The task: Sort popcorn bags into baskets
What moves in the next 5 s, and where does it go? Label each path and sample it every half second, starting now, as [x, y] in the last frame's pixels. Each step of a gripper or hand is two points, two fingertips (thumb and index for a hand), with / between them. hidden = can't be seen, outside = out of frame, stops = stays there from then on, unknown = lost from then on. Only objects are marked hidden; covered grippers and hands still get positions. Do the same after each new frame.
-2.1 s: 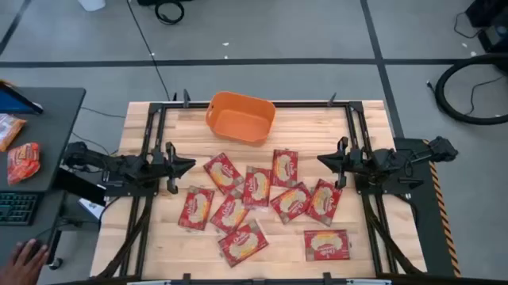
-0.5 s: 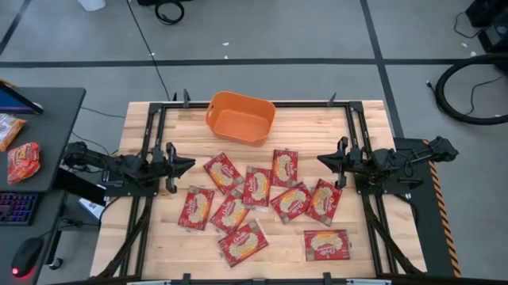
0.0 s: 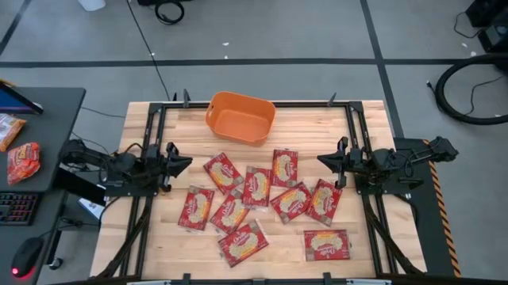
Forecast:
red popcorn bag: [223, 173] [223, 173] [223, 173] [223, 173] [223, 173] [225, 170] [227, 168] [236, 156] [247, 123] [238, 126] [237, 125]
robot's left gripper: [193, 158]/[193, 160] [212, 177]/[211, 179] [219, 177]/[219, 185] [224, 185]/[221, 195] [218, 175]/[214, 182] [216, 172]/[214, 175] [214, 172]/[214, 172] [227, 155]/[227, 155] [238, 121]/[238, 122] [232, 117]/[233, 121] [243, 165]/[241, 172]

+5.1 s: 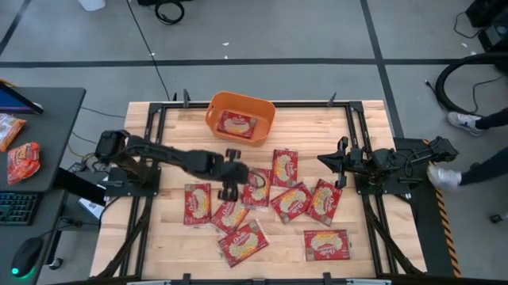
red popcorn bag: [256, 188] [256, 188] [257, 188] [258, 188] [253, 162] [242, 117] [238, 123] stops
robot's left gripper: [241, 174]/[240, 180] [244, 178]/[242, 188] [252, 178]/[245, 183] [250, 183]/[248, 185] [241, 156]/[241, 156] [230, 115]/[231, 116] [240, 125]/[242, 132] [249, 148]/[248, 156] [238, 177]/[237, 184] [231, 179]/[231, 186] [223, 199]/[224, 205]
robot's right gripper: [317, 157]/[317, 156] [317, 157]/[317, 156] [317, 157]/[317, 156] [317, 156]/[317, 155] [317, 156]/[317, 155] [317, 156]/[317, 155] [317, 156]/[317, 155] [317, 156]/[317, 155] [322, 151]/[322, 150] [309, 160]/[309, 160] [296, 167]/[296, 166]

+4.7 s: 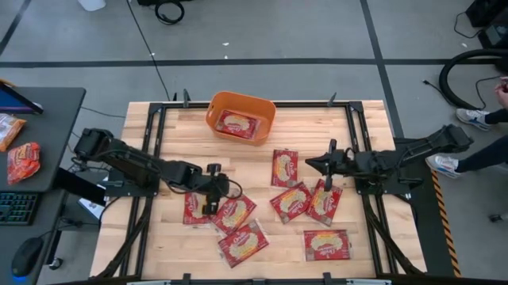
red popcorn bag: [233, 213] [233, 213] [236, 215] [239, 217] [241, 214] [242, 185] [243, 157] [243, 136] [241, 124] stops
red popcorn bag: [244, 243] [244, 243] [246, 246] [248, 250] [249, 253] stops
robot's left gripper: [226, 191]/[225, 198] [222, 204]/[224, 209] [218, 211]/[222, 218] [224, 215]/[228, 220] [232, 221]/[232, 222] [234, 208]/[234, 209] [236, 169]/[237, 169] [230, 125]/[230, 126] [231, 110]/[231, 111] [234, 112]/[233, 113] [238, 98]/[236, 105]
robot's right gripper: [304, 161]/[304, 160] [292, 171]/[292, 170] [289, 180]/[289, 179] [289, 184]/[289, 183] [288, 188]/[288, 187] [281, 194]/[280, 194] [274, 175]/[274, 174] stops

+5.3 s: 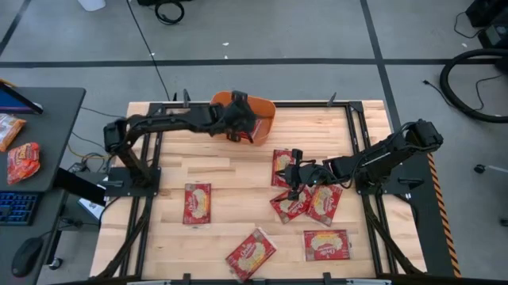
robot's left gripper: [248, 108]/[247, 117] [243, 141]/[243, 150] [229, 168]/[229, 177] [212, 187]/[213, 196] [208, 191]/[211, 200] [196, 213]/[202, 220] [202, 230]/[207, 238] [201, 231]/[207, 240] [183, 224]/[185, 233] [183, 212]/[179, 219] [188, 207]/[183, 212]
robot's right gripper: [275, 173]/[275, 172] [276, 170]/[276, 169] [276, 167]/[276, 166] [276, 171]/[276, 166] [277, 169]/[278, 164] [287, 189]/[287, 184] [290, 208]/[290, 203] [295, 209]/[295, 203] [294, 209]/[294, 203] [289, 203]/[289, 197] [283, 200]/[283, 194]

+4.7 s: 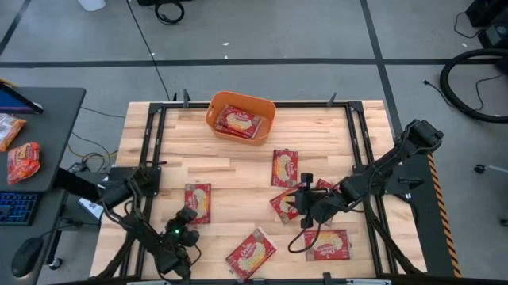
red popcorn bag: [198, 204] [202, 201] [211, 195] [224, 186] [240, 158] [246, 125] [242, 122] stops
robot's left gripper: [186, 208]/[181, 214] [194, 204]/[188, 209] [206, 204]/[206, 204] [218, 198]/[218, 198] [235, 161]/[234, 162] [240, 124]/[240, 125] [242, 125]/[240, 132] [257, 160]/[254, 170] [269, 167]/[269, 176] [260, 174]/[260, 183] [256, 180]/[255, 189]
robot's right gripper: [286, 201]/[286, 196] [281, 200]/[281, 194] [281, 201]/[280, 195] [281, 205]/[280, 199] [281, 198]/[281, 193] [281, 195]/[282, 189] [280, 186]/[280, 180] [292, 179]/[292, 173] [302, 172]/[298, 164] [298, 171]/[294, 164] [282, 171]/[280, 163]

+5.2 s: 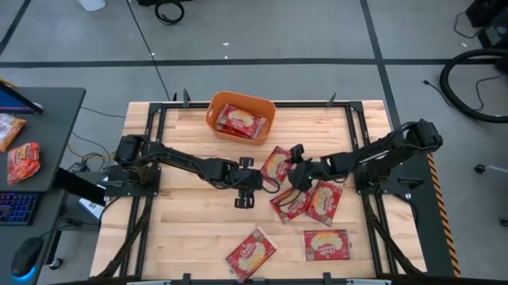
red popcorn bag: [277, 165] [275, 164] [274, 163] [274, 172] [275, 181] [266, 164] [256, 141] [245, 118] [238, 118] [239, 123] [239, 123]
hand on the left: outside outside outside outside outside outside outside outside [212, 281]/[210, 267] [195, 279]/[194, 258] outside
robot's left gripper: [256, 181]/[256, 190] [247, 179]/[246, 188] [251, 180]/[250, 190] [260, 177]/[257, 191] [260, 179]/[259, 188] [254, 173]/[254, 174] [243, 137]/[243, 138] [238, 111]/[238, 112] [242, 106]/[242, 106] [221, 105]/[220, 114] [246, 146]/[244, 156]
robot's right gripper: [287, 169]/[285, 160] [287, 172]/[283, 165] [283, 171]/[283, 171] [280, 178]/[280, 178] [277, 184]/[277, 184] [280, 176]/[279, 170] [287, 169]/[287, 162] [286, 178]/[286, 171] [285, 178]/[285, 172] [285, 177]/[286, 171] [290, 180]/[291, 173]

